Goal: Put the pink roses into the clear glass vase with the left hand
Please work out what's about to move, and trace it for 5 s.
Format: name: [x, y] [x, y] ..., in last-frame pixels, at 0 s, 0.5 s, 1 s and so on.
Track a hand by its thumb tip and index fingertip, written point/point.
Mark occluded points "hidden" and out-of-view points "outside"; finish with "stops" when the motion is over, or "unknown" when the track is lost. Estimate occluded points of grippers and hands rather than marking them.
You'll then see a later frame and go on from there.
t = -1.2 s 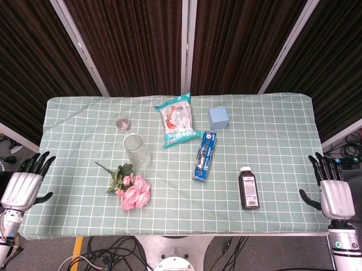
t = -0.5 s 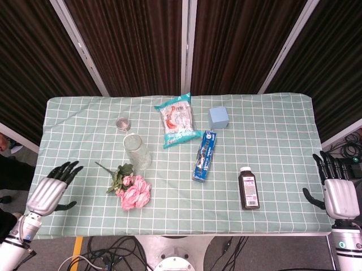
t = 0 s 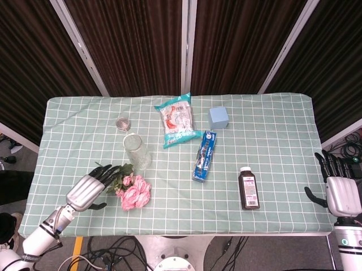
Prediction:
pink rose bouquet: [130, 187] [130, 187] [129, 187] [123, 189] [105, 176] [65, 128] [59, 102] [73, 99] [92, 111] [113, 123] [120, 132]
left robot hand: [106, 204]/[120, 172] [116, 205]/[137, 177] [120, 203]/[143, 179] [117, 201]/[137, 183] [101, 185]/[118, 169] [68, 138]/[72, 117] [63, 122]/[48, 88] [77, 120]/[61, 92] [95, 131]/[81, 102] [115, 141]/[103, 102] [119, 148]/[108, 97]
right robot hand: [305, 187]/[316, 153] [305, 190]/[315, 154] [305, 190]/[317, 154] [306, 189]/[318, 153] [307, 189]/[320, 154] [309, 192]/[324, 157] stops

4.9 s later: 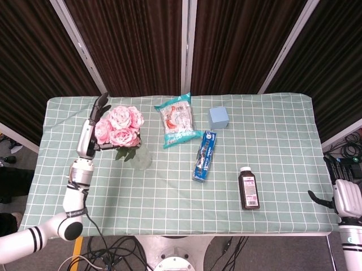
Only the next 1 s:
pink rose bouquet: [120, 131] [118, 138] [120, 142]
left robot hand: [119, 146]/[107, 94] [115, 156]/[111, 108] [114, 167]/[113, 124]

